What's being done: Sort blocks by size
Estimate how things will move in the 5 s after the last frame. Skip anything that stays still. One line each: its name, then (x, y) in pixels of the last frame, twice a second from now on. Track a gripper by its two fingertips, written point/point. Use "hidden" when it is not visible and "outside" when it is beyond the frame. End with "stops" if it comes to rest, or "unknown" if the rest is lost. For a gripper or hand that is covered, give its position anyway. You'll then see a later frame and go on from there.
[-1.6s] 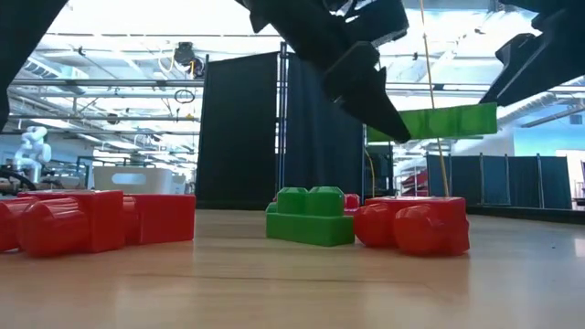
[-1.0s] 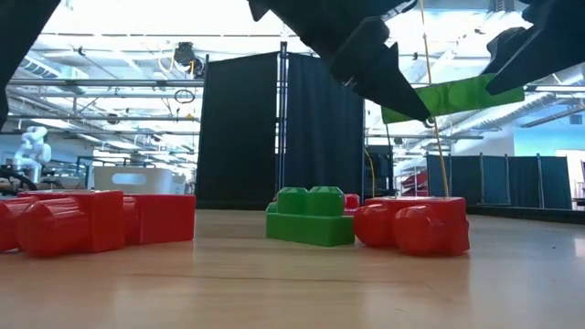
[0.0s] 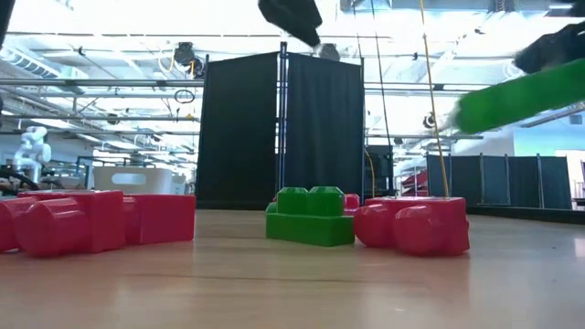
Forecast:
large red block: (143, 218) (143, 218) (143, 218) (143, 218) (143, 218) (143, 218) (143, 218) (145, 202) (160, 186) (242, 144) (308, 94)
robot's left gripper: (319, 47)/(319, 28) (303, 8)/outside (304, 13)/outside (295, 37)/(303, 25) (274, 106)/(282, 100) (163, 142)/(140, 147) (154, 179)/(91, 190) (156, 211)/(76, 219) (150, 230)/(101, 238) (230, 193)/(216, 196) (317, 129)/(317, 122)
robot's right gripper: outside/(559, 98) outside outside outside outside outside outside outside outside outside/(570, 0) outside/(523, 48)

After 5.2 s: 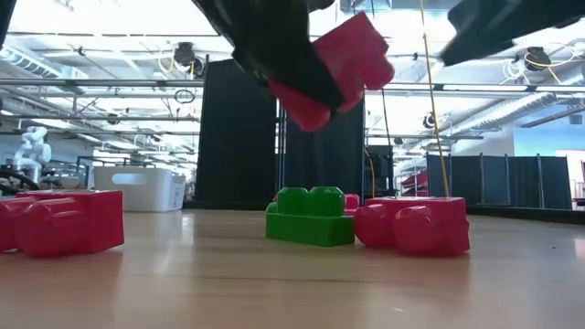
large red block: (331, 72) (347, 57) (363, 41) (368, 38) (412, 38) (539, 37) hidden hidden hidden hidden hidden
robot's left gripper: (335, 113)/(337, 104) (354, 95)/(359, 85) (374, 73)/(380, 61) (379, 67)/(385, 55) (364, 75)/(371, 51) (318, 83)/(319, 58) (318, 82)/(319, 56) (316, 83)/(317, 56) (316, 84)/(318, 59) (313, 94)/(313, 76) (302, 138)/(311, 135)
robot's right gripper: (488, 39)/(445, 60) outside/(403, 38) outside/(381, 27) (382, 7)/(367, 30) (399, 9)/(388, 23) outside/(523, 24) outside outside outside outside outside/(525, 34)

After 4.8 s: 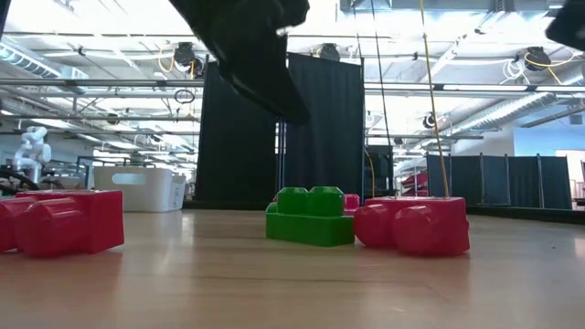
red block: (298, 205) (298, 205) (298, 205) hidden hidden hidden hidden (197, 122) (133, 84) (39, 61) hidden
small green studded block: (294, 216) (294, 216) (296, 213) (301, 205) (305, 198) stops
robot's left gripper: (300, 122)/(306, 118) (301, 155)/(310, 152) (296, 176)/(304, 176) (283, 192)/(291, 193) (288, 218)/(296, 221) (293, 216)/(298, 217) (268, 160)/(272, 155) (190, 136)/(190, 126) (121, 112)/(115, 94) (22, 85)/(7, 61) outside
robot's right gripper: outside (499, 14)/(482, 46) (446, 45)/(443, 60) (414, 54)/(416, 67) (411, 49)/(412, 63) (410, 48)/(412, 63) (395, 103)/(398, 108) (378, 116)/(381, 120) (348, 106)/(350, 116) (341, 122)/(346, 129) (340, 125)/(344, 131)

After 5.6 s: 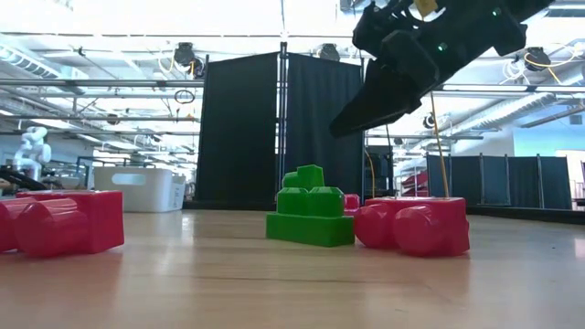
red two-stud block: (55, 223) (55, 223) (55, 223) (55, 222) (56, 217) (56, 213) (53, 214) (46, 147) hidden hidden hidden
robot's left gripper: outside outside outside (13, 88)/outside (124, 129)/(58, 122) (99, 213)/(2, 230) (73, 234)/(16, 247) (40, 199)/outside outside outside outside
robot's right gripper: (331, 131)/(332, 135) (329, 129)/(331, 133) (330, 127)/(330, 132) (332, 129)/(331, 133) (335, 133)/(333, 136) (335, 133)/(333, 136) (335, 133)/(333, 136) (335, 133)/(333, 136) (309, 170)/(314, 175) (310, 183)/(314, 187) (307, 179)/(309, 182)

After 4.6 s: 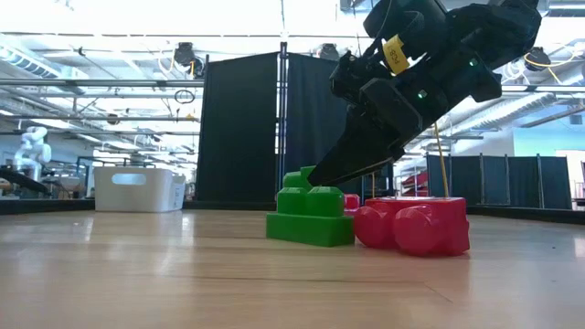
small green studded block: (304, 196) (304, 196) (299, 196) (277, 162) (264, 132) (261, 105) (267, 81) (268, 71) (269, 67) (269, 64) (267, 59)
robot's left gripper: outside outside outside outside (19, 44)/outside (105, 56)/(98, 30) (156, 84)/(155, 71) (188, 93)/(192, 83) (237, 102)/(248, 89) (267, 87)/(279, 70) (298, 87)/(315, 69)
robot's right gripper: (309, 183)/(313, 186) (307, 179)/(309, 182) (304, 180)/(305, 182) (284, 145)/(285, 149) (274, 114)/(274, 121) (273, 83)/(272, 92) (281, 54)/(279, 65) (282, 51)/(280, 62) (283, 43)/(280, 55) (282, 41)/(279, 53) (281, 34)/(278, 48)

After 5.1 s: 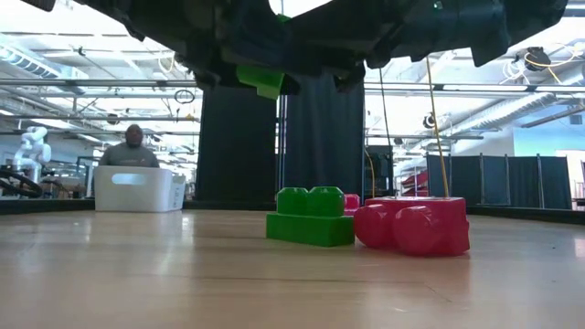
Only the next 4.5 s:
small green studded block: (267, 58) (270, 60) (266, 59) (253, 53) (220, 42) (69, 38) hidden hidden hidden hidden
robot's left gripper: (302, 87)/(319, 69) (309, 79)/(320, 69) (310, 77)/(318, 70) (308, 75)/(316, 67) (267, 63)/(273, 53) (87, 85)/(81, 66) outside outside outside outside
robot's right gripper: (281, 34)/(278, 48) (284, 39)/(281, 53) (287, 45)/(283, 58) (287, 46)/(283, 60) (290, 66)/(286, 77) (317, 168)/(317, 161) (323, 182)/(319, 173) (327, 187)/(324, 179) (338, 197)/(329, 187) (345, 203)/(335, 194)

